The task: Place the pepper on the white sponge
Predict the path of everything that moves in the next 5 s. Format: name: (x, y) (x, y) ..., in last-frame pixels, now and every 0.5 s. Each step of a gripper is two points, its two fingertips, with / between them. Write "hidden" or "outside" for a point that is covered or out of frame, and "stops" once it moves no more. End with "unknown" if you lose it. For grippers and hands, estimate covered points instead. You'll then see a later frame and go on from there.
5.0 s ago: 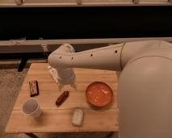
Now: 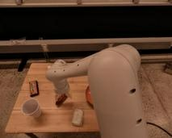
robot's right gripper: (56, 99)/(71, 96) (59, 99)/(74, 97) (58, 99)/(73, 97) (58, 99)/(73, 97) (58, 99)/(73, 97) (58, 97)/(72, 95) (58, 96)/(72, 95) (58, 97)/(72, 97) (60, 98)/(71, 97) (65, 97)/(66, 97) (65, 95)/(66, 95)

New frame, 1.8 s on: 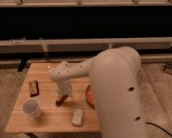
dark red pepper: (62, 99) (62, 99) (62, 98) (63, 98) (63, 98) (64, 98) (64, 98) (65, 98) (66, 99) (66, 100) (67, 101)
robot's right gripper: (58, 99)/(73, 97) (59, 97)/(73, 96) (58, 96)/(72, 95) (58, 97)/(72, 97) (58, 98)/(72, 98) (63, 97)/(68, 97) (65, 95)/(66, 95) (66, 94)/(67, 94) (67, 96)/(68, 96) (72, 100)/(73, 100) (72, 100)/(74, 100)

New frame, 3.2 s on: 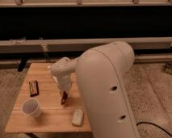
dark red pepper: (64, 97) (65, 98) (66, 99) (67, 100) (67, 101) (68, 102) (69, 103) (70, 104) (71, 105) (71, 105) (72, 106)
robot's right gripper: (65, 95)/(66, 95) (67, 95)/(69, 95) (71, 98)/(72, 98) (72, 100)/(73, 101) (73, 100)/(74, 100) (74, 101)/(75, 102) (75, 102)/(76, 102) stops

